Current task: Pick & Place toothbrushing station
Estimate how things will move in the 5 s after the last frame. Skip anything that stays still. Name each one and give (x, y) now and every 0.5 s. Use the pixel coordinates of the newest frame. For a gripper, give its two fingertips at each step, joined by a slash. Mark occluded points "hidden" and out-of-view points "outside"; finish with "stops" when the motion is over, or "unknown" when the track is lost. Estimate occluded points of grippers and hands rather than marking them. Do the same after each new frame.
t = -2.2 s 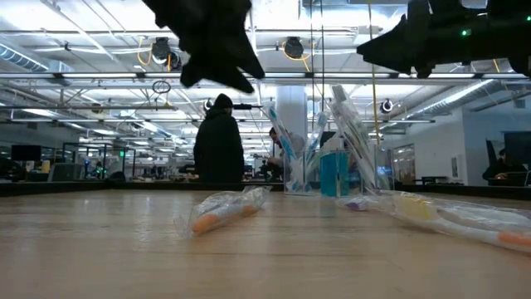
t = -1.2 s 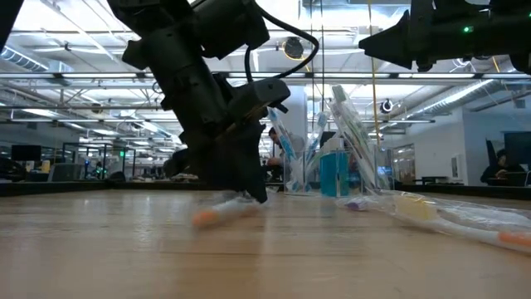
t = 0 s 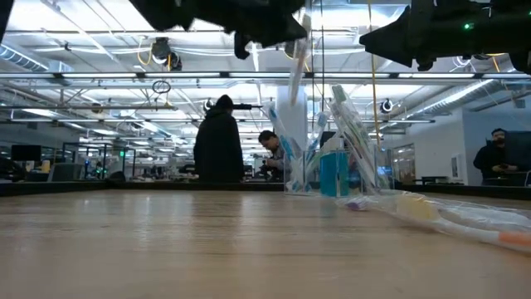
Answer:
wrapped orange and white toothbrush: (300, 51) (304, 125) (309, 153) (311, 150) (313, 147) (313, 147) (313, 147) hidden hidden hidden hidden
wrapped purple toothbrush: (427, 208) (427, 208) (427, 208) (427, 208) (427, 208) (427, 208) (427, 208) (427, 208) (427, 208) (428, 207) (412, 192)
robot's left gripper: (305, 31)/(306, 30) (308, 93)/(309, 93) (310, 121)/(311, 121) (306, 121)/(313, 121) (297, 83)/(311, 81) (342, 63)/(343, 52) (345, 156)/(354, 151) (328, 180)/(344, 169) (331, 200)/(348, 192) (335, 204)/(341, 201) (343, 193)/(344, 193)

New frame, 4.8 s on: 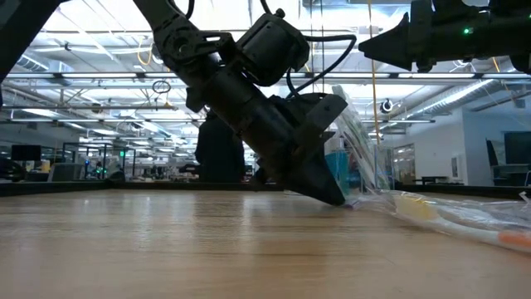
wrapped purple toothbrush: (430, 205) (386, 172) (342, 139) (315, 118) (313, 116) (312, 115) (318, 114) (359, 68) (360, 94) (361, 121) (364, 134)
robot's left gripper: (339, 202)/(339, 202) (342, 131)/(342, 131) (309, 49)/(309, 49) (303, 42)/(303, 42) (302, 40)/(303, 39) (301, 40)/(301, 40) (298, 42)/(304, 39) (296, 46)/(302, 43) (294, 49)/(300, 46) stops
robot's right gripper: (360, 47)/(366, 54) (360, 46)/(366, 53) (347, 30)/(345, 44) (316, 62)/(314, 74) (302, 71)/(300, 84) (299, 72)/(299, 75) (304, 67)/(303, 68) (347, 28)/(346, 29) (356, 39)/(356, 40) (341, 85)/(342, 86) (346, 104)/(348, 105)

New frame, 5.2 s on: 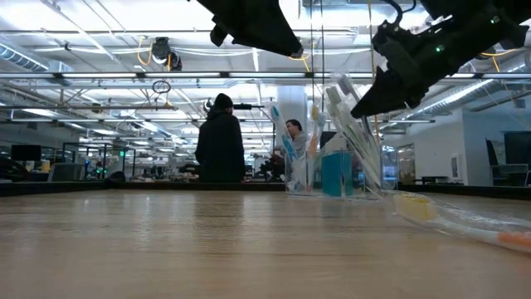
robot's left gripper: (292, 52)/(298, 49) (294, 52)/(300, 49) (299, 48)/(303, 47) (233, 36)/(236, 35) (236, 60)/(232, 56) (298, 60)/(291, 54) (418, 111)/(409, 107) (420, 145)/(415, 145) (409, 155)/(402, 157) (397, 175)/(374, 187) (390, 192)/(375, 202)
robot's right gripper: (352, 112)/(354, 114) (356, 103)/(359, 106) (359, 81)/(362, 86) (392, 84)/(392, 90) (394, 101)/(393, 107) (393, 83)/(390, 93) (393, 80)/(390, 90) stops

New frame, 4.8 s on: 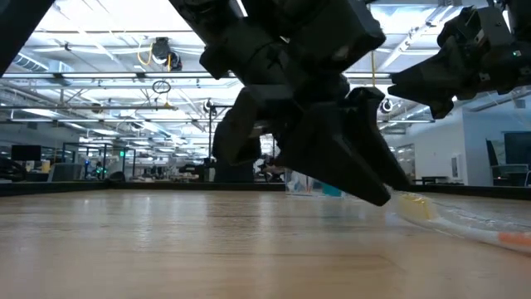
wrapped orange toothbrush with yellow bristles: (475, 223) (474, 220) (419, 180) (272, 84) (300, 79) (302, 116) (305, 139) (304, 143) stops
robot's left gripper: (398, 180)/(378, 194) (387, 195)/(381, 198) (353, 146)/(353, 147) (285, 10)/(285, 10) (286, 26)/(286, 26) (293, 59)/(293, 59) (295, 92)/(295, 92) (305, 102)/(305, 103) (289, 82)/(291, 90) (247, 37)/(249, 34) (243, 68)/(246, 64)
robot's right gripper: (392, 79)/(389, 88) (392, 80)/(389, 90) (392, 79)/(389, 89) (392, 75)/(389, 85) (392, 74)/(389, 84) (392, 76)/(389, 86) (392, 77)/(389, 87) (392, 80)/(389, 88) (389, 68)/(387, 76) (387, 13)/(378, 34) outside

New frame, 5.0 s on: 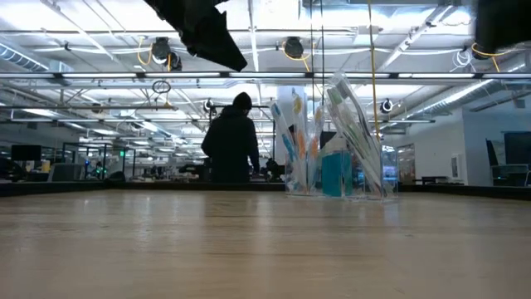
wrapped green toothbrush: hidden hidden hidden hidden hidden (370, 70) (356, 96) (368, 121) (369, 133) (361, 137) (361, 137)
robot's left gripper: (243, 68)/(246, 64) (248, 62)/(253, 57) (248, 62)/(253, 56) (248, 62)/(253, 56) (246, 58)/(250, 53) (233, 48)/(235, 42) (232, 51)/(235, 45) (233, 50)/(236, 43) (227, 46)/(229, 38) outside (132, 1)/outside
robot's right gripper: outside outside outside outside outside (366, 47)/(366, 47) (350, 56)/(350, 56) (365, 92)/(365, 92) (368, 108)/(368, 110) (396, 39)/(390, 46) (451, 21)/(438, 29)

